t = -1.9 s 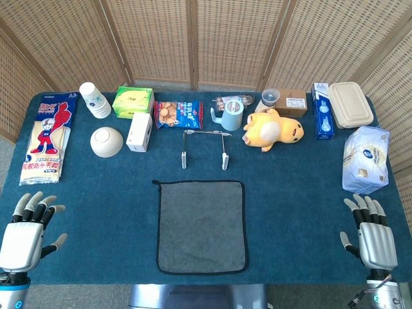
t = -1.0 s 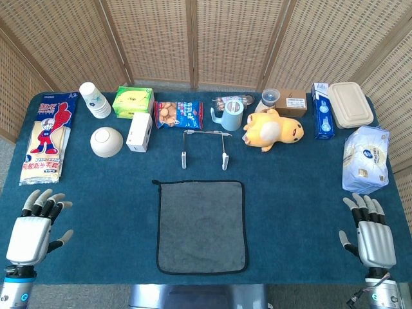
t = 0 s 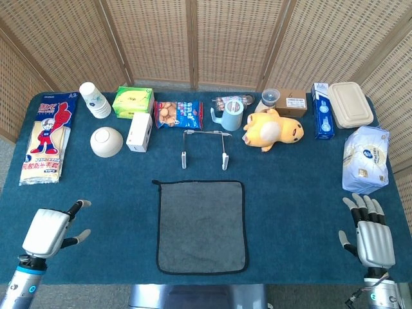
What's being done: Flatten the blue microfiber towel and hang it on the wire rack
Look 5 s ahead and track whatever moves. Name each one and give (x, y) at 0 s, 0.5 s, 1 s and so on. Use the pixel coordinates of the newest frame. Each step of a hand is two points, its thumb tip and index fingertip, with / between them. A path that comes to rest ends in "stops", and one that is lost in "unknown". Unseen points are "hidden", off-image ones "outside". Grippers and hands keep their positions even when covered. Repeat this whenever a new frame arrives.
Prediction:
left robot hand: (89, 230)/(90, 204) (114, 241)/(118, 213) (140, 254)/(149, 227) (168, 270)/(179, 243) (186, 277)/(198, 251) (194, 278)/(206, 254) (199, 278)/(211, 254) (202, 278)/(214, 253) (201, 269)/(213, 250) (199, 258)/(210, 246) (199, 258)/(206, 250)
right robot hand: (341, 231)/(343, 198) (342, 232)/(345, 198) (344, 232)/(347, 199) (345, 231)/(349, 198) (350, 231)/(355, 198) (352, 230)/(358, 197) (356, 230)/(363, 198) stops

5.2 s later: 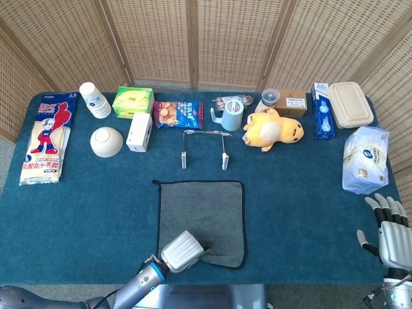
blue and gray microfiber towel: (202, 223) (202, 221) (202, 218) (202, 214) (202, 208) (202, 205) stops
left robot hand: (200, 257)/(205, 252) (197, 252)/(202, 246) (197, 243)/(202, 235) (196, 225)/(200, 217) (195, 209)/(198, 201) (195, 200)/(199, 193) (197, 197)/(200, 190) (198, 195)/(202, 189) (199, 194)/(202, 187) (199, 194)/(207, 179) (198, 194)/(212, 171)
right robot hand: (359, 230)/(366, 198) (359, 230)/(367, 198) (359, 230)/(366, 198) (360, 231)/(367, 199) (361, 232)/(369, 199) (362, 232)/(370, 199) (364, 232)/(373, 200) stops

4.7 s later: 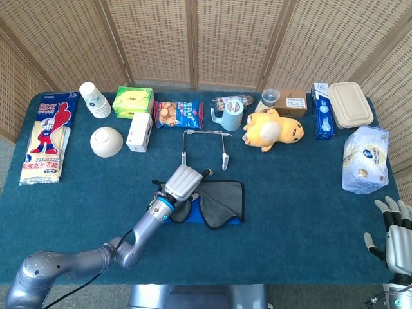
left robot hand: (198, 194)/(211, 173) (198, 194)/(212, 169) (194, 203)/(208, 177) (178, 215)/(194, 192) (167, 223)/(184, 203) (173, 221)/(189, 201) (178, 217)/(184, 207) (175, 213)/(180, 205) (172, 205)/(176, 197) (169, 199)/(172, 191) (168, 195)/(170, 186)
right robot hand: (366, 233)/(375, 201) (364, 232)/(373, 199) (356, 230)/(363, 198) (352, 229)/(358, 197) (349, 229)/(355, 196) (353, 230)/(359, 197) (357, 231)/(364, 198) (357, 231)/(365, 198) stops

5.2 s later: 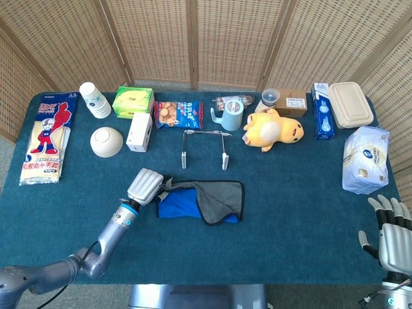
left robot hand: (167, 192)/(169, 183) (167, 192)/(172, 180) (165, 190)/(174, 166) (162, 195)/(171, 169) (138, 209)/(147, 180) (107, 221)/(113, 191) (91, 229)/(93, 198) (87, 224)/(88, 191) (91, 218)/(92, 183) (93, 216)/(95, 181) (93, 215)/(94, 180)
right robot hand: (360, 231)/(369, 198) (361, 231)/(369, 198) (361, 231)/(369, 198) (353, 230)/(359, 197) (326, 228)/(326, 195) (297, 229)/(290, 197) (263, 232)/(254, 217) (247, 232)/(238, 220) (237, 229)/(226, 217) (228, 222)/(218, 213) (222, 219)/(218, 215)

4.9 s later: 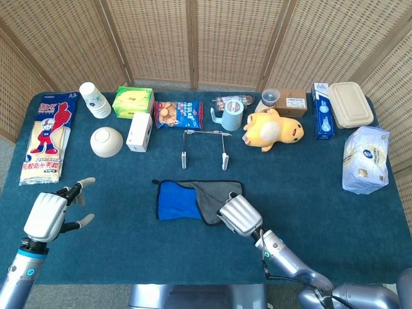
right robot hand: (223, 218)/(219, 215) (218, 220)/(215, 217) (217, 219)/(213, 214) (217, 217)/(213, 212) (217, 218)/(211, 210) (217, 219)/(207, 207) (217, 218)/(203, 202) (217, 218)/(200, 202) (217, 218)/(204, 205) (218, 219)/(209, 209) (220, 219)/(210, 210)

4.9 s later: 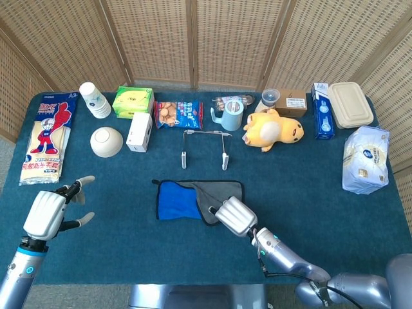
right robot hand: (219, 219)/(210, 210) (222, 220)/(212, 209) (221, 220)/(207, 207) (220, 220)/(209, 209) (222, 218)/(214, 209) (231, 215)/(222, 204) (247, 216)/(233, 200) (259, 216)/(236, 186) (248, 223)/(226, 198) (237, 225)/(216, 202) (229, 223)/(208, 201)

